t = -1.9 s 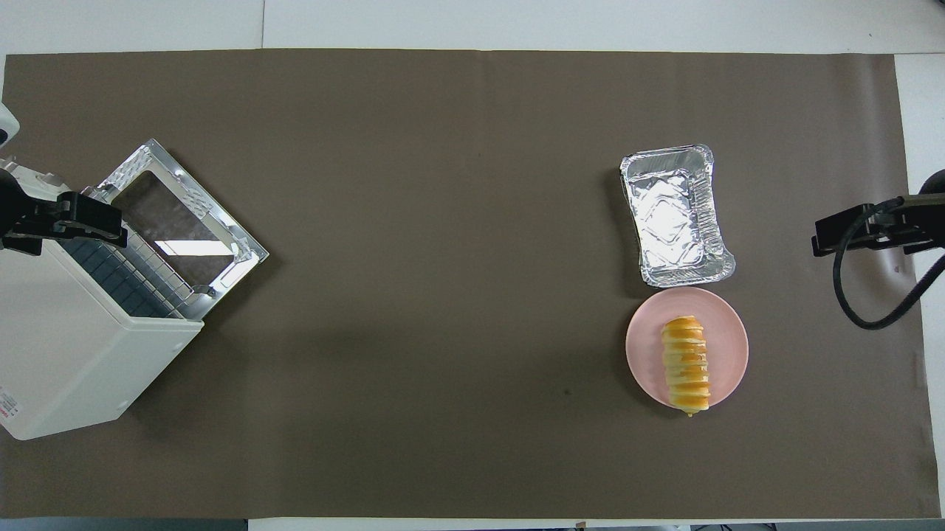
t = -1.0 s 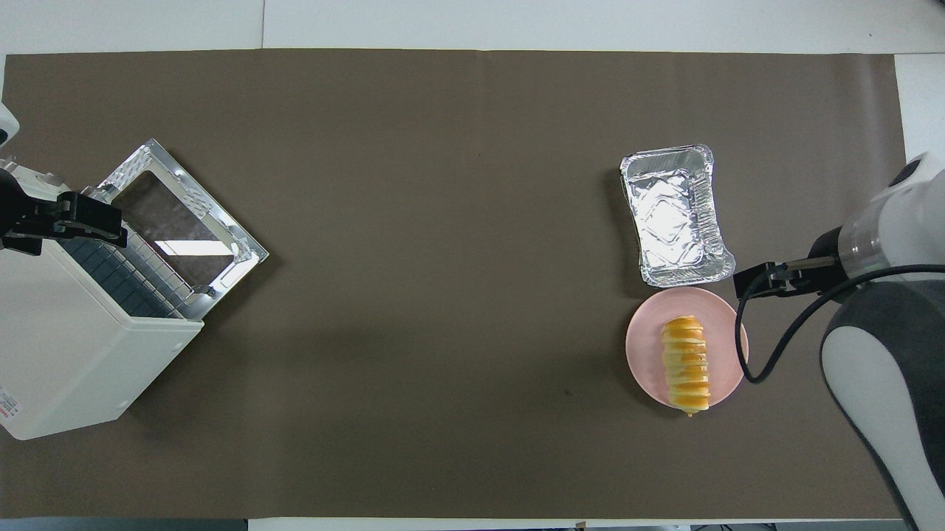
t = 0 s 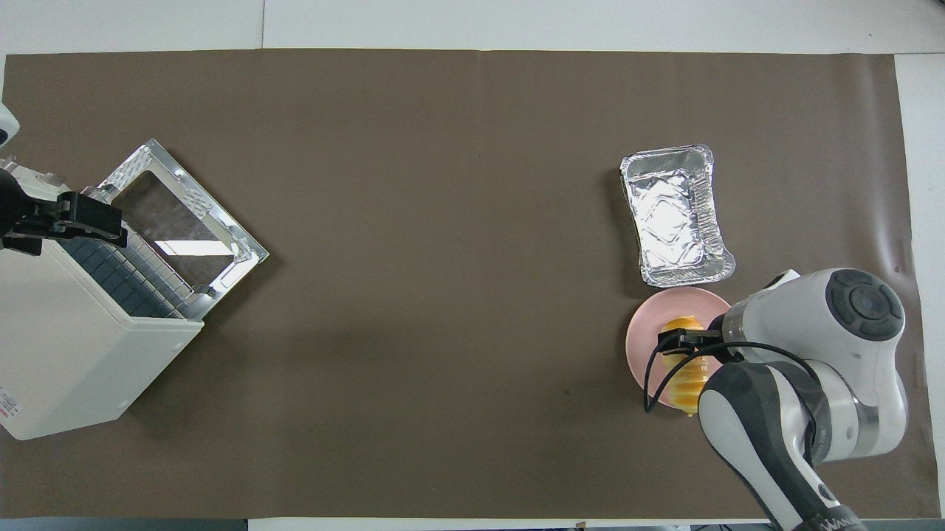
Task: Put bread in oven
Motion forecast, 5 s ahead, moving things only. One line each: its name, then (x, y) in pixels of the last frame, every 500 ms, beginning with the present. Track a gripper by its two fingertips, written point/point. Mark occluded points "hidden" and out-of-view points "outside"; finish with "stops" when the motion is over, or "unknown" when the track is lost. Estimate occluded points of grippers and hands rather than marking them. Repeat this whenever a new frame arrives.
ridged yellow bread roll: (685, 364) (685, 365) (684, 365) (701, 330) (715, 260) (698, 228) (677, 223) (663, 223) stops
robot's right gripper: (721, 352)/(666, 348) (710, 356)/(664, 350) (687, 355)/(677, 354) (706, 320)/(700, 320) (720, 230)/(714, 230) (687, 212)/(682, 212) (676, 212)/(671, 212) (673, 214)/(658, 214) (731, 202)/(678, 200) (740, 219)/(690, 218) (719, 225)/(704, 224)

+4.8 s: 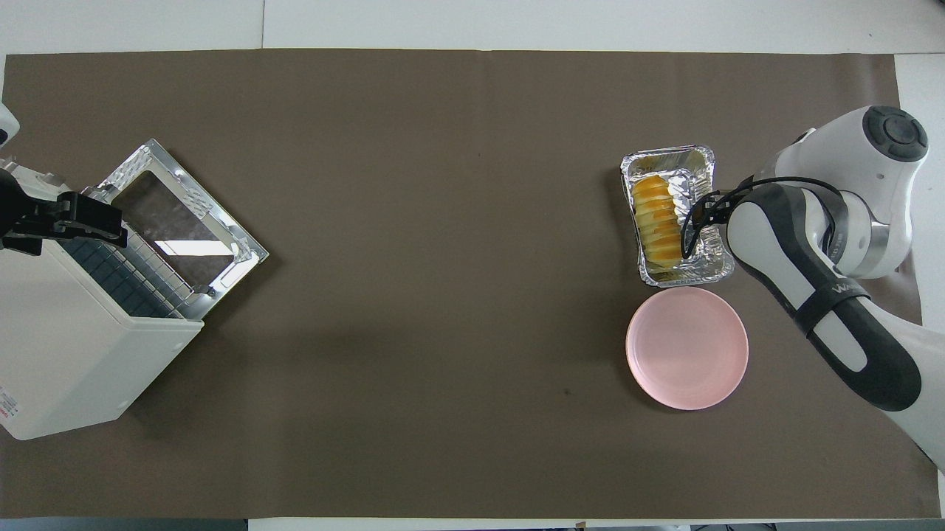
ridged yellow bread roll: (656, 221) (654, 220) (563, 209) (468, 227) (456, 224) stops
aluminium foil tray: (676, 215) (674, 214) (581, 205) (481, 225) (468, 220) stops
robot's left gripper: (116, 237)/(35, 245) (116, 237)/(35, 245) (116, 237)/(35, 245) (116, 237)/(35, 245) (116, 237)/(35, 245) (116, 237)/(35, 245) (125, 238)/(43, 244) (227, 228)/(150, 221) (386, 188)/(320, 182) (509, 217)/(451, 212) (530, 234)/(476, 230)
robot's right gripper: (727, 224)/(697, 224) (708, 219)/(707, 219) (618, 211)/(617, 211) (516, 239)/(515, 239) (502, 237)/(501, 237) (521, 237)/(478, 235) (639, 206)/(573, 208) (841, 219)/(764, 223) (887, 238)/(804, 241) (869, 248)/(791, 252) (863, 247)/(785, 250)

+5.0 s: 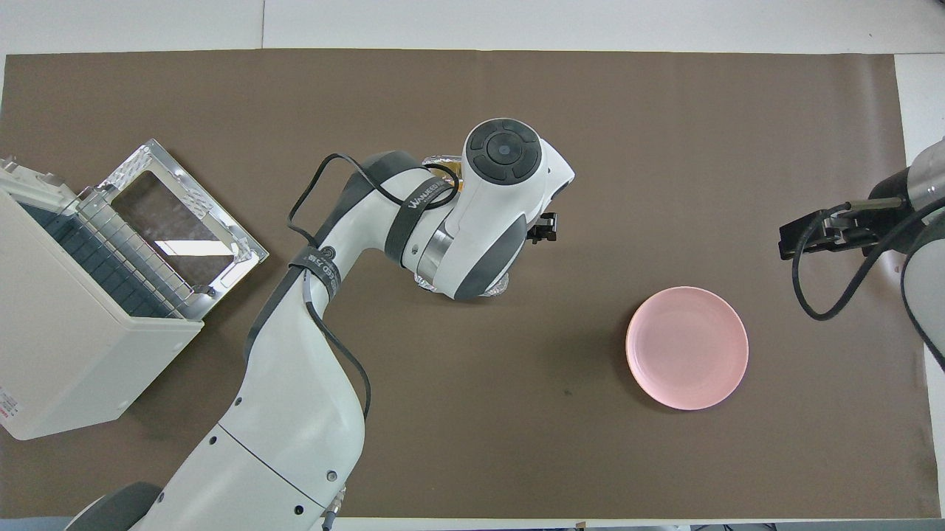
ridged yellow bread roll: (452, 227) (452, 227) (450, 226) (443, 223) (386, 216) (245, 205) (154, 209) (120, 235) (113, 251) (105, 267) (102, 274)
aluminium foil tray: (464, 226) (464, 226) (462, 225) (455, 221) (397, 210) (252, 194) (156, 200) (119, 224) (111, 238) (104, 253) (100, 260)
robot's left gripper: (531, 235)/(477, 231) (528, 250)/(483, 248) (515, 250)/(500, 249) (490, 237)/(489, 237) (412, 194)/(411, 195) (293, 174)/(292, 175) (203, 175)/(202, 175) (170, 204)/(170, 204) (148, 227)/(147, 228) (143, 245)/(143, 246) (146, 253)/(145, 253)
robot's right gripper: (863, 247)/(786, 250) (875, 244)/(797, 247) (879, 231)/(799, 235) (878, 230)/(799, 234) (873, 230)/(795, 234) (873, 230)/(795, 233) (887, 229)/(805, 233) stops

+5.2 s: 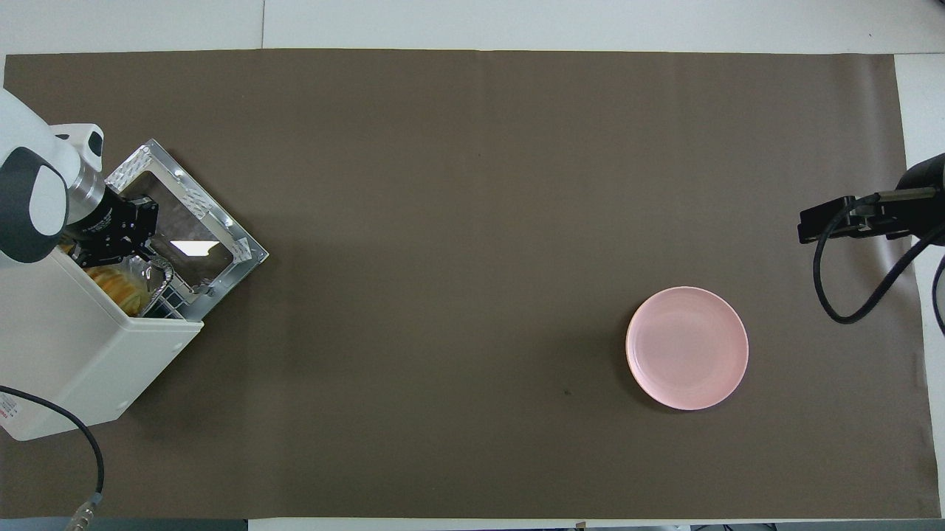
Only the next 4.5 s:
robot's left gripper: (144, 253)/(143, 254) (150, 248)/(134, 260) (150, 206)/(95, 243) (152, 186)/(89, 218) (121, 183)/(43, 198) (96, 230)/(10, 232) (70, 272)/outside (103, 264)/(17, 261) (117, 262)/(36, 260) (124, 257)/(43, 254)

